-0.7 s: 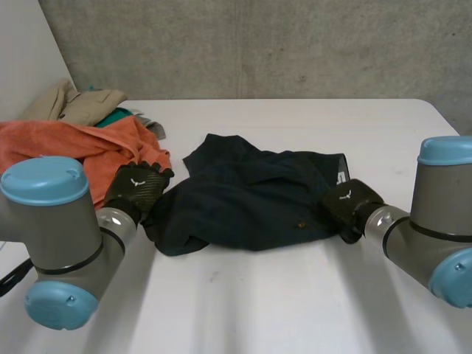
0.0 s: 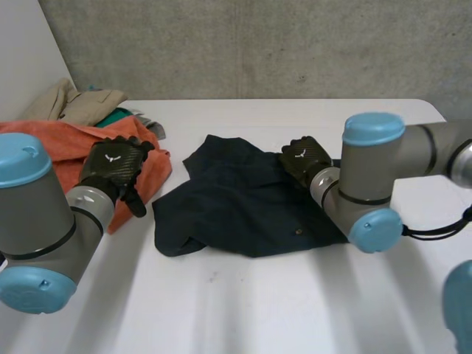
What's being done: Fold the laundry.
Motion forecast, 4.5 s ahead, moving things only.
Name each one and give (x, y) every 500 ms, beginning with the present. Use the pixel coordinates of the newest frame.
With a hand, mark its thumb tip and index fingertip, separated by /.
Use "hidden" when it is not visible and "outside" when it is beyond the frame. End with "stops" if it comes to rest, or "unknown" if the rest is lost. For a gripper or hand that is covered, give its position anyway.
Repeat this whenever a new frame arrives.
dark navy shorts: (249, 198) (265, 133) (281, 67) (274, 110) (265, 207) (264, 242) (261, 244) (260, 241) (262, 232) (264, 226)
left gloved robot hand: (140, 212)/(150, 146) outside outside (179, 215)/(194, 170) (159, 289)/(181, 224) (173, 277)/(200, 219) (205, 196)/(230, 163) (185, 204)/(199, 168) (182, 260)/(201, 217) (180, 305)/(203, 255)
right gloved robot hand: (305, 196)/(284, 150) outside outside (342, 195)/(327, 154) (371, 255)/(342, 217) (383, 293)/(349, 256) (375, 289)/(344, 252) (375, 284)/(344, 247) (375, 257)/(349, 216) (375, 235)/(352, 192)

